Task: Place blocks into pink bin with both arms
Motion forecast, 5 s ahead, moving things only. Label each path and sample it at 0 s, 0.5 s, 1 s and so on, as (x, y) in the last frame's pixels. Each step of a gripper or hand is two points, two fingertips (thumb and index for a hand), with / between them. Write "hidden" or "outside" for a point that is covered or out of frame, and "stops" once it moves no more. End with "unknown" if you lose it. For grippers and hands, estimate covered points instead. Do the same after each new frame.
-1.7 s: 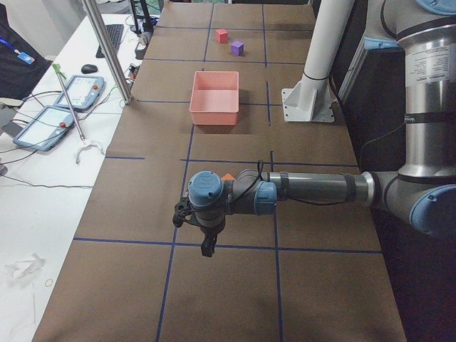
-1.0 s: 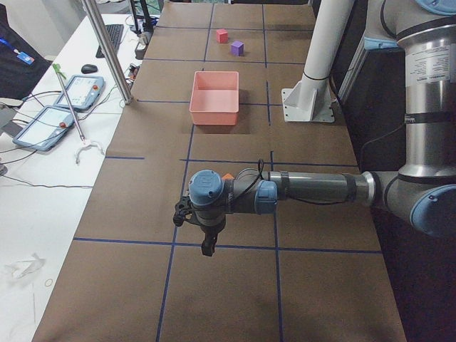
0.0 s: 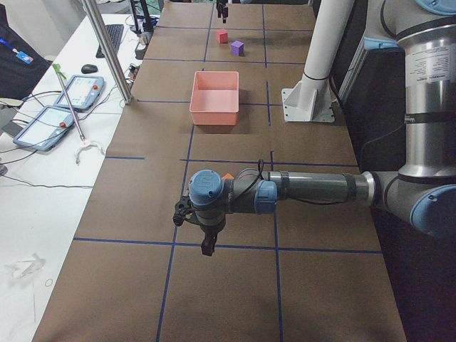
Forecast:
red block: (222, 36) (222, 36) (222, 36) (220, 34) (217, 32) (214, 30) (213, 45) (212, 61) (211, 78) (211, 88) (211, 88)
robot's left gripper: (211, 250)/(219, 225) (211, 250)/(219, 225) (211, 250)/(219, 225) (211, 249)/(219, 224) (211, 249)/(219, 224) (211, 249)/(219, 224) (211, 249)/(219, 224) (211, 249)/(219, 224) (209, 246)/(217, 221) (190, 234)/(202, 211) (182, 216)/(196, 196)
robot's right gripper: (224, 23)/(220, 17) (225, 29)/(221, 24) (223, 32)/(219, 26) (225, 36)/(220, 30) (224, 38)/(220, 34) (216, 32)/(214, 28) (212, 43)/(211, 39) (214, 67)/(215, 62) (214, 71)/(216, 62) (208, 52)/(208, 44) (206, 26)/(203, 19)

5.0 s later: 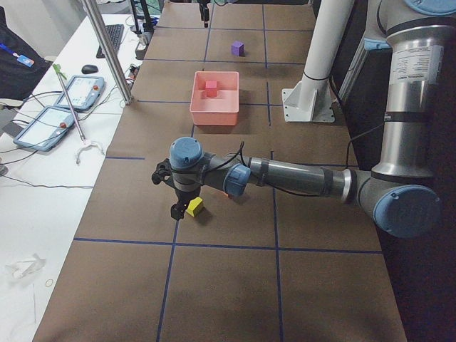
yellow block: (193, 204) (193, 204) (193, 204) (193, 204) (193, 204) (193, 204) (193, 204) (193, 204) (189, 193) (179, 162) (179, 127)
robot's left gripper: (181, 217)/(195, 197) (192, 203)/(207, 187) (187, 204)/(202, 188) (185, 205)/(199, 190) (186, 204)/(200, 189) (186, 206)/(200, 191) (187, 209)/(200, 194) (191, 212)/(204, 197) (189, 202)/(198, 193) (175, 172)/(182, 163) (178, 125)/(182, 116)
robot's right gripper: (206, 27)/(203, 21) (217, 10)/(211, 4) (225, 4)/outside stops

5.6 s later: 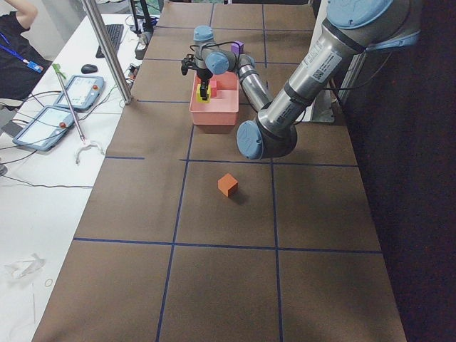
purple block: (237, 48) (237, 48) (237, 48) (237, 48) (237, 48) (236, 48) (236, 48) (234, 49) (231, 51) (228, 62) (225, 78)
yellow block: (204, 93) (206, 100) (208, 107) (209, 112) (209, 112) (209, 112) (209, 112) (209, 112) hidden hidden hidden
hand on the left: outside outside outside (18, 102)/(15, 108) (10, 102)/(8, 107) (7, 96)/(6, 102) (5, 91)/(4, 96) (6, 89)/(4, 94) (11, 92)/(10, 98) (16, 94)/(15, 100) (20, 95)/(18, 102)
hand on the right: outside outside outside (32, 25)/(25, 24) (36, 19)/(29, 25) (32, 20)/(26, 25) (29, 22)/(24, 25) (29, 28)/(25, 30) (35, 38)/(32, 42) (43, 43)/(40, 47) (50, 44)/(48, 50)
robot's left gripper: (204, 100)/(206, 91) (208, 103)/(212, 91) (203, 116)/(212, 104) (191, 131)/(204, 120) (190, 133)/(203, 123) (190, 133)/(203, 123) (190, 133)/(204, 123) (191, 136)/(204, 125) (197, 162)/(210, 149) (198, 173)/(211, 160) (198, 173)/(211, 160)
robot's right gripper: (226, 3)/outside (225, 4)/outside (226, 19)/(219, 14) (233, 34)/(224, 29) (239, 40)/(230, 35) (242, 46)/(233, 42) (242, 50)/(235, 47) (238, 51)/(233, 48) (234, 55)/(232, 50) (237, 67)/(238, 62) (238, 71)/(239, 63)

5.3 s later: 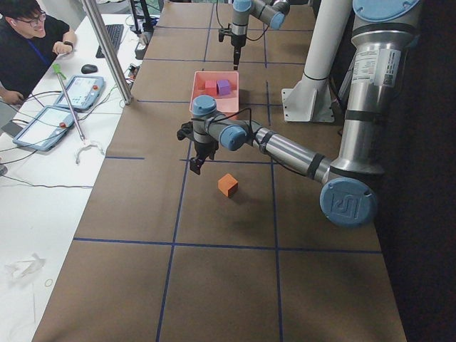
orange block: (227, 185) (227, 185) (227, 185) (227, 185) (228, 185) (227, 178) (226, 170) (225, 153) (224, 121) (223, 92) (222, 100)
hand on the left: (23, 96)/(21, 103) (23, 96)/(21, 102) (36, 70)/(38, 76) (46, 53)/(51, 60) (49, 53)/(56, 61) stops
hand on the right: (55, 46)/(53, 51) (56, 45)/(55, 51) (55, 45)/(53, 52) (52, 47)/(51, 53) (48, 50)/(47, 55) (47, 46)/(45, 50) (45, 41)/(42, 45) (43, 36)/(40, 39) (42, 31)/(38, 31) (40, 26)/(36, 23) (39, 25)/(34, 21)
robot's left gripper: (198, 174)/(211, 160) (201, 179)/(214, 165) (207, 186)/(221, 172) (215, 186)/(229, 173) (220, 190)/(233, 177) (223, 192)/(236, 179) (225, 186)/(235, 176) (213, 151)/(220, 143) (210, 108)/(214, 100) (221, 96)/(224, 87) (222, 99)/(226, 87)
robot's right gripper: (235, 70)/(236, 61) (230, 58)/(230, 49) (229, 42)/(226, 34) (230, 31)/(226, 23) (230, 29)/(226, 21) (231, 29)/(227, 21) (231, 29)/(227, 21) (230, 27)/(226, 20) (229, 19)/(224, 12) (228, 16)/(224, 10) (228, 15)/(223, 8)

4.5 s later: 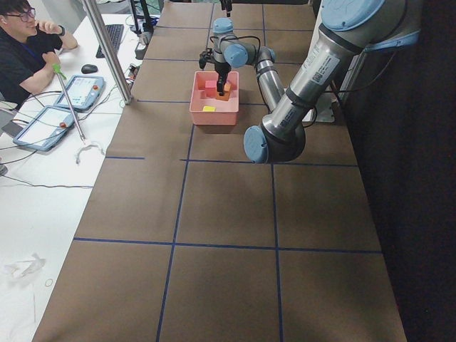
orange block: (223, 91) (222, 100) (221, 108) stops
hand on the right: (40, 26)/(36, 24) (39, 25)/(34, 21) (39, 23)/(33, 18) (39, 22)/(34, 17) (40, 23)/(36, 19) (44, 27)/(39, 23) (42, 30)/(37, 25) (39, 34)/(32, 25) (35, 38)/(27, 26) stops
robot's left gripper: (221, 96)/(224, 87) (223, 98)/(226, 86) (205, 116)/(213, 105) (174, 159)/(188, 145) (183, 222)/(195, 200) (205, 245)/(212, 220) (208, 247)/(215, 221) stops
robot's right gripper: (228, 16)/(224, 10) (228, 15)/(223, 9) (232, 4)/outside outside stops

